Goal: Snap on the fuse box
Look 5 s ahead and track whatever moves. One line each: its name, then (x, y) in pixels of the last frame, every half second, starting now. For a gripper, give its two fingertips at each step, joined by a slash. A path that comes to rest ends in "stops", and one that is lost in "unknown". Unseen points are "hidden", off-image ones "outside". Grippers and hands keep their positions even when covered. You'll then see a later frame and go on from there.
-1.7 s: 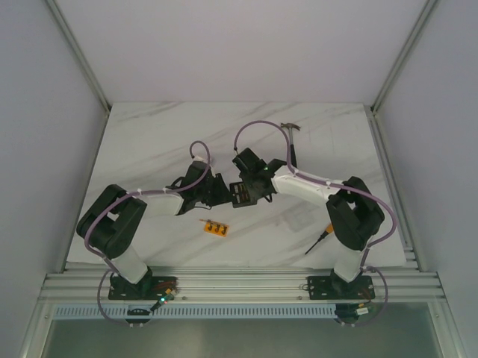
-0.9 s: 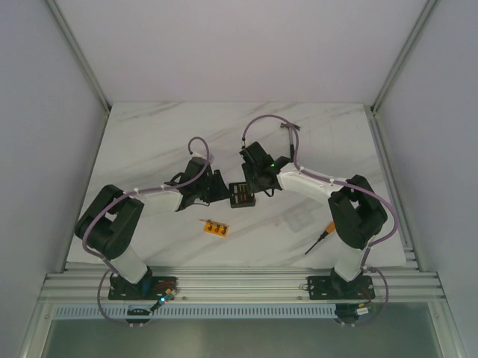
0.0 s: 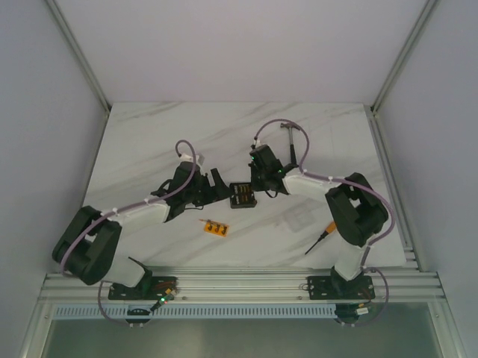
black fuse box: (242, 195) (237, 196) (234, 194) (235, 189) hidden hidden hidden (214, 189) (224, 193) (233, 200) (236, 206)
small orange blade fuse: (252, 194) (247, 196) (243, 195) (243, 192) hidden (237, 219) hidden hidden hidden hidden (267, 221)
left gripper: (232, 194)/(215, 169) (229, 198)/(217, 174) (231, 199)/(224, 177) (254, 199)/(252, 178) (279, 200)/(277, 181) (267, 199)/(265, 180) (242, 196)/(234, 175) (216, 193)/(203, 169) (219, 194)/(204, 170) (228, 198)/(212, 174) (229, 202)/(213, 178)
right gripper: (254, 192)/(252, 189) (248, 192)/(247, 189) (246, 191)/(244, 188) (257, 195)/(256, 191) (274, 201)/(272, 197) (271, 204)/(269, 200) (256, 213)/(254, 210) (241, 223)/(238, 221) (251, 224)/(248, 222) (262, 223)/(258, 222) (264, 221)/(260, 221)

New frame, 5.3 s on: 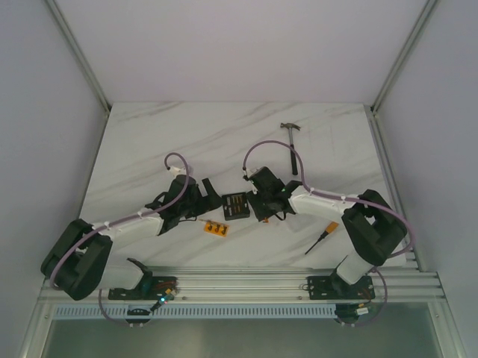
right gripper: (264, 220)/(259, 221) (265, 229)/(261, 230) (266, 232)/(262, 233) (267, 234)/(263, 235) (267, 235)/(263, 236) (263, 236)/(259, 237) (262, 235)/(258, 236) (261, 234)/(258, 235) (261, 235)/(258, 236) (262, 234)/(259, 234) (254, 216)/(250, 215)

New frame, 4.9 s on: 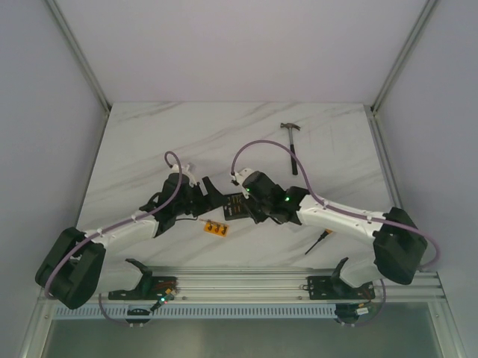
small orange blade fuse: hidden hidden hidden hidden hidden (223, 176) (223, 176) (225, 176) (225, 177) (232, 182) (244, 191)
left gripper: (226, 201)/(206, 177) (232, 199)/(208, 178) (234, 201)/(217, 186) (232, 197)/(226, 193) (228, 189)/(224, 185) (224, 180)/(222, 178) (223, 177)/(222, 175) (224, 177)/(223, 175) (224, 178)/(223, 176) (225, 185)/(216, 176) (226, 196)/(203, 175)
right gripper: (259, 222)/(255, 222) (237, 199)/(235, 196) (234, 199)/(232, 196) (233, 197)/(231, 194) (230, 192)/(228, 189) (227, 187)/(226, 184) (226, 183)/(225, 180) (226, 180)/(225, 177) (226, 180)/(226, 177) (233, 184)/(232, 181) (245, 191)/(242, 189)

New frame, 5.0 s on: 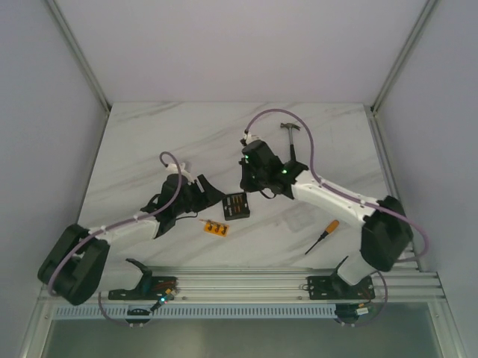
small orange blade fuse: (244, 191) (241, 201) (240, 204) (240, 206) (240, 207) (240, 207) (240, 207) (241, 208) (241, 208) hidden hidden
left gripper: (226, 196)/(202, 175) (226, 205)/(209, 180) (225, 210)/(209, 184) stops
right gripper: (246, 192)/(243, 189) (243, 201)/(240, 200) (241, 204)/(238, 204) (242, 206)/(239, 205) (242, 207)/(239, 206) (242, 207)/(239, 206) (243, 208)/(240, 207) (243, 208)/(240, 208) (243, 209)/(240, 208) stops

